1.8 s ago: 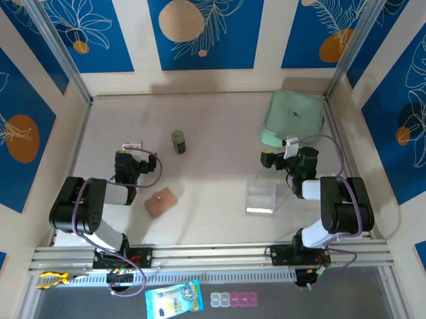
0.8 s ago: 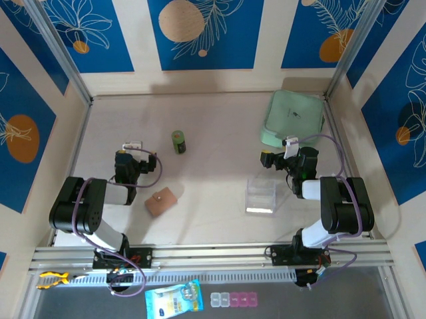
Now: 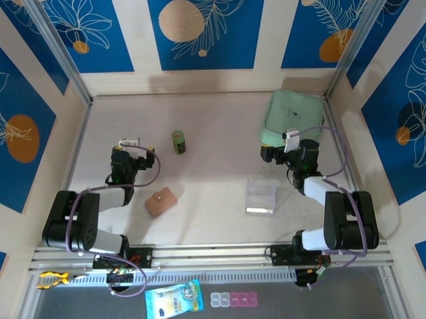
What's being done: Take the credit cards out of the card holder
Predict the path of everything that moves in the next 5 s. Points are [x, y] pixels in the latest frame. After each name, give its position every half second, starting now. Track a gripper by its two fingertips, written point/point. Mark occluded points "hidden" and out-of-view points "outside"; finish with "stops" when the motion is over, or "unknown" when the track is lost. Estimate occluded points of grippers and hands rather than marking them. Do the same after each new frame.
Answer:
clear plastic box: [262, 195] [262, 195] [262, 195] [262, 195] [262, 195] [260, 194] [253, 185] [237, 165] [223, 150] [221, 153] [221, 153]
robot's right gripper: [264, 146]/[284, 142] [262, 151]/[281, 152] [272, 175]/[281, 178] [274, 183]/[280, 185] [274, 183]/[278, 184] [273, 184]/[275, 184] [272, 181]/[273, 181] [247, 152]/[248, 152] [232, 141]/[233, 141] stops

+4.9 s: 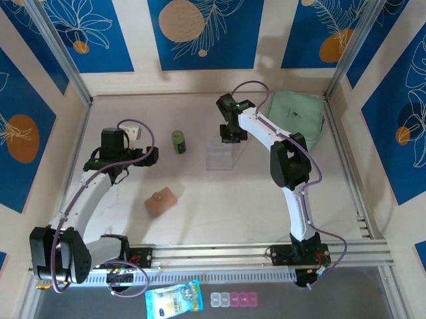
brown leather card holder: [161, 202] [161, 202] [161, 202] [162, 204] [163, 210] [162, 214] [162, 214] [162, 214] [161, 215] [170, 208] [192, 191]
robot's left gripper: [131, 150]/[154, 152] [130, 160]/[153, 157] [147, 185]/[166, 179] [164, 189]/[183, 186] [173, 199]/[193, 197] [169, 207]/[191, 203] [159, 218]/[178, 201] [160, 226]/[174, 206] [159, 226]/[170, 206] [163, 216]/[173, 201] [186, 198]/[202, 192]
robot's right gripper: [231, 142]/[233, 142] [230, 138]/[234, 138] [226, 147]/[231, 147] [228, 148]/[233, 149] [231, 149]/[236, 149] [233, 149]/[238, 150] [233, 149]/[238, 149] [239, 149]/[244, 149] [242, 150]/[247, 150] stops

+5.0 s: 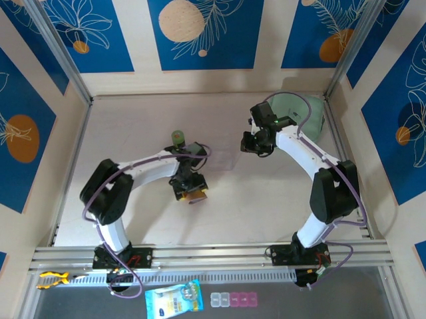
brown leather card holder: [192, 191] [202, 195] [212, 200] [220, 203] [220, 203] [220, 203] [220, 203] [216, 202] [206, 202] [198, 202] [198, 202]
robot's left gripper: [185, 198]/[201, 192] [203, 201]/[220, 200] [206, 205]/[225, 204] [211, 205]/[227, 203] [201, 188]/[214, 187] [189, 192]/[199, 188] [187, 190]/[196, 186] [187, 192]/[196, 186] [192, 192]/[199, 188] [194, 195]/[199, 192] [194, 196]/[199, 192]
robot's right gripper: [245, 149]/[250, 150] [250, 154]/[256, 155] [249, 159]/[255, 160] [247, 166]/[253, 166] [232, 187]/[238, 187] [222, 201]/[230, 200] [220, 202]/[227, 201] [223, 201]/[224, 201] [209, 199]/[210, 199] [210, 197]/[210, 197] [212, 198]/[217, 198]

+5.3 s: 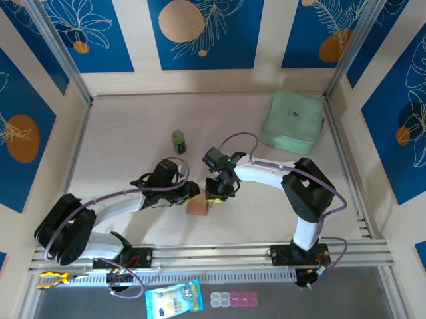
brown leather card holder: [198, 202] [198, 202] [201, 199] [211, 197] [213, 197] [203, 201] [206, 201] [212, 202] [210, 203] stops
robot's left gripper: [194, 196]/[199, 192] [193, 195]/[198, 192] [186, 182]/[193, 178] [184, 178]/[191, 174] [187, 177]/[194, 173] [186, 178]/[193, 175] [190, 197]/[191, 197] [192, 201]/[192, 201] [188, 198]/[188, 198] [186, 192]/[187, 192] [210, 194]/[211, 194]
robot's right gripper: [210, 199]/[215, 200] [210, 202]/[214, 202] [215, 199]/[216, 199] [227, 193]/[228, 193] [223, 193]/[224, 193] [210, 194]/[211, 194] [228, 195]/[229, 195] [238, 200]/[239, 200] [233, 202]/[234, 202] stops

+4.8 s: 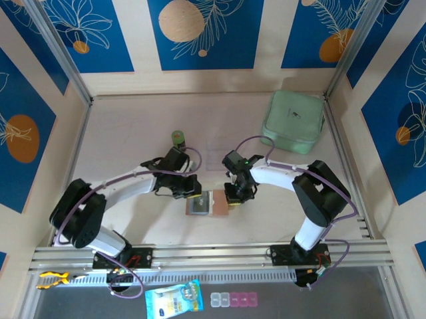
robot's left gripper: [199, 194]/[201, 194] [214, 199]/[215, 199] [213, 202]/[214, 202] [213, 202]/[215, 202] [212, 198]/[214, 198] [192, 204]/[198, 202] [190, 204]/[196, 202] [190, 204]/[195, 201] [187, 203]/[192, 201] [191, 199]/[194, 197] [196, 200]/[197, 199]
robot's right gripper: [232, 203]/[233, 203] [233, 200]/[235, 200] [236, 196]/[241, 196] [223, 193]/[228, 193] [225, 199]/[234, 198] [225, 200]/[240, 198] [223, 202]/[241, 199] [223, 203]/[241, 200] [222, 200]/[239, 197] [211, 195]/[224, 195] [204, 195]/[210, 196]

